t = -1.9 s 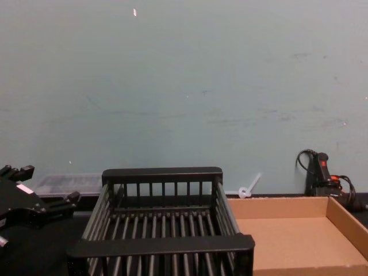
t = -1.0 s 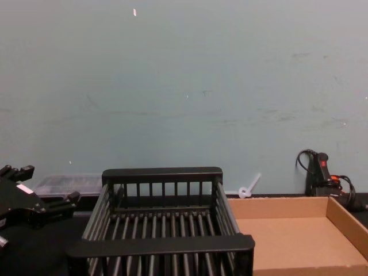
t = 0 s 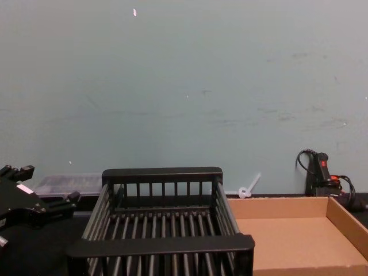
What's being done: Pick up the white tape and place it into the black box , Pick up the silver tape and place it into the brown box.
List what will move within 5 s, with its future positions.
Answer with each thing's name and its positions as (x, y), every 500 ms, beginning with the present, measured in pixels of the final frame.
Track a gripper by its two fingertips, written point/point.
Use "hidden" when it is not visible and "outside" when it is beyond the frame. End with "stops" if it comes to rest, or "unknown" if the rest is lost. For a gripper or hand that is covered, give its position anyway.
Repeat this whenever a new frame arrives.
white tape roll: hidden hidden hidden (367, 274) (358, 250) (342, 210) (296, 189) (244, 178) (215, 189) (196, 195) (195, 195)
robot's right gripper: outside outside outside outside outside (357, 187)/(361, 185) (308, 165)/(312, 163) (257, 155)/(261, 153) (224, 164)/(228, 162) (208, 173)/(212, 170) (209, 172)/(213, 170)

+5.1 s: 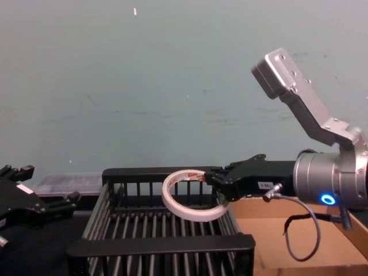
white tape roll: (195, 195) (191, 248) stops
robot's right gripper: (209, 172)/(213, 170) (200, 177)/(218, 165) (194, 182)/(225, 161) (195, 180)/(226, 160) (230, 173)/(263, 153) (277, 220)/(309, 197) outside/(317, 250) outside outside outside outside

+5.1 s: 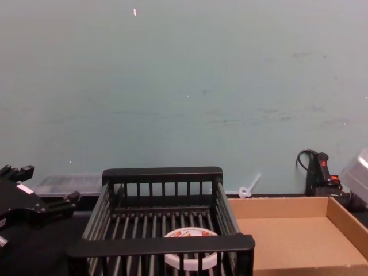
silver tape roll: hidden hidden hidden hidden hidden hidden (353, 261) (321, 225) (320, 206) (310, 213) (311, 222)
robot's right gripper: outside outside outside outside outside outside outside/(304, 272) (324, 207)/(329, 204) (324, 189)/(330, 187) (315, 196)/(320, 193) (315, 195)/(320, 193)

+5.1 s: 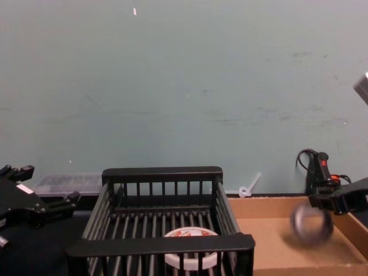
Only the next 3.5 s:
silver tape roll: (312, 224) (332, 239) stops
robot's right gripper: (313, 196)/(321, 193) (304, 200)/(327, 190) (300, 202)/(332, 188) (302, 198)/(335, 185) (338, 172)/outside (365, 195)/outside stops

